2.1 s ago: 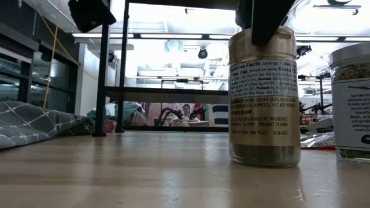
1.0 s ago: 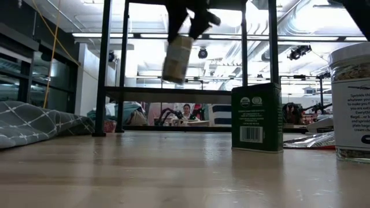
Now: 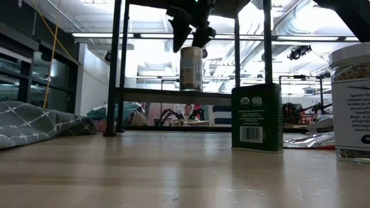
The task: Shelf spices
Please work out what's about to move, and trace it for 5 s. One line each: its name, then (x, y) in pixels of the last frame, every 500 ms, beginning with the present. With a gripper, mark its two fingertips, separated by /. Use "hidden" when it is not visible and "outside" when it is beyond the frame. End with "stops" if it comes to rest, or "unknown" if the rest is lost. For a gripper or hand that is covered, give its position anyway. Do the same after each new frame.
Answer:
gold-lidded spice jar: (191, 69) (191, 69) (190, 69) (188, 70) (186, 70) (183, 70) (173, 69) (151, 67) (143, 66) stops
robot's right gripper: (176, 53)/(191, 57) (175, 12)/(186, 18) (231, 37)/(232, 37) (214, 61)/(214, 61) (193, 61)/(193, 61) (195, 57)/(195, 57) (198, 69)/(198, 69) (159, 57)/(159, 57) (180, 46)/(180, 46) (275, 24)/(275, 29) outside/(312, 33)

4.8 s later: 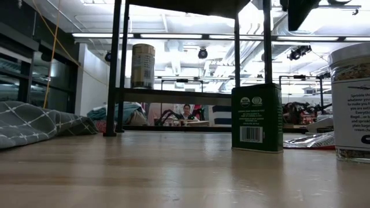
white-labelled bagel seasoning jar: (363, 102) (363, 102) (363, 102) (360, 91) (201, 30) (202, 62) (206, 65) (205, 69) (203, 73) (202, 74) (189, 75)
robot's right gripper: (296, 5)/(294, 29) (351, 21)/(342, 53) outside/(357, 98) (365, 84)/(353, 85) (199, 23)/(209, 29) (200, 58)/(208, 62) (203, 61)/(213, 66) (199, 59)/(211, 64) (211, 47)/(218, 51) (230, 73)/(230, 73) (197, 76)/(197, 76)

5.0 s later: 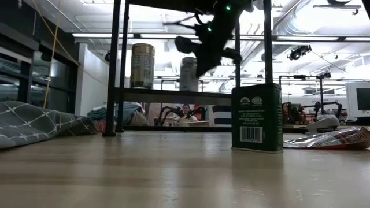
white-labelled bagel seasoning jar: (189, 75) (185, 74) (184, 74) (167, 71) (163, 70) stops
green spice tin: (257, 118) (257, 118) (257, 118) (257, 118) (257, 118) (257, 118) (256, 117) (249, 111) (243, 106) (205, 46) (202, 66)
robot's right gripper: (197, 76)/(197, 76) (204, 76)/(204, 76) (190, 74)/(190, 74) (174, 68)/(174, 68) (190, 66)/(190, 66) (280, 74)/(280, 74) (271, 35)/(274, 51) (249, 55)/(252, 77) (254, 103)/(262, 111) (204, 36)/(209, 41) (199, 57)/(204, 60)

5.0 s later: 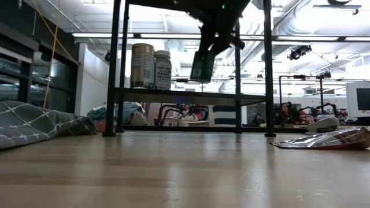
green spice tin: (202, 66) (201, 79) (201, 79) (201, 79) (198, 78) (191, 76) (185, 75) (179, 75) stops
robot's right gripper: (199, 57)/(204, 60) (198, 58)/(209, 64) (209, 43)/(213, 45) (219, 73)/(219, 73) (209, 76)/(210, 76) (194, 65)/(194, 65) (196, 78)/(196, 78) (185, 76)/(185, 76) (231, 50)/(231, 50) (327, 98)/(335, 105) (322, 128)/(344, 135)

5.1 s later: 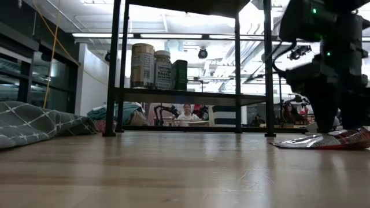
orange foil spice pouch: (324, 139) (321, 138) (274, 99) (215, 52) (168, 15) (165, 18) (161, 22) (145, 44) (159, 34) (181, 26) (193, 25)
robot's left gripper: outside outside outside outside (142, 0)/outside (142, 9)/outside (146, 21)/(148, 16) (130, 43)/(130, 43) (147, 15)/(147, 14) (187, 14)/(187, 14) (187, 19)/(187, 19)
robot's right gripper: (322, 134)/(347, 140) (317, 140)/(335, 146) (281, 94)/(282, 96) (208, 19)/(209, 21) (175, 21)/(176, 23) (170, 24)/(171, 26) (170, 24)/(171, 27) outside/(197, 8) outside/(194, 1) outside/(197, 6) outside/(199, 7)

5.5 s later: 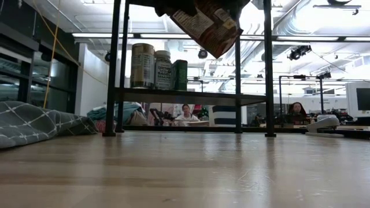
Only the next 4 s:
orange foil spice pouch: (205, 24) (203, 32) (207, 48) (200, 59) (198, 66) (197, 72) stops
robot's left gripper: (196, 12)/(196, 12) (181, 14)/(181, 13) outside outside outside outside outside outside outside
robot's right gripper: outside/(198, 10) (202, 11)/(202, 11) (214, 37)/(214, 37) (205, 48)/(205, 48) (200, 58)/(200, 58) (197, 57)/(200, 59) (217, 38)/(221, 42) (302, 66)/(302, 66) (307, 55)/(308, 55)

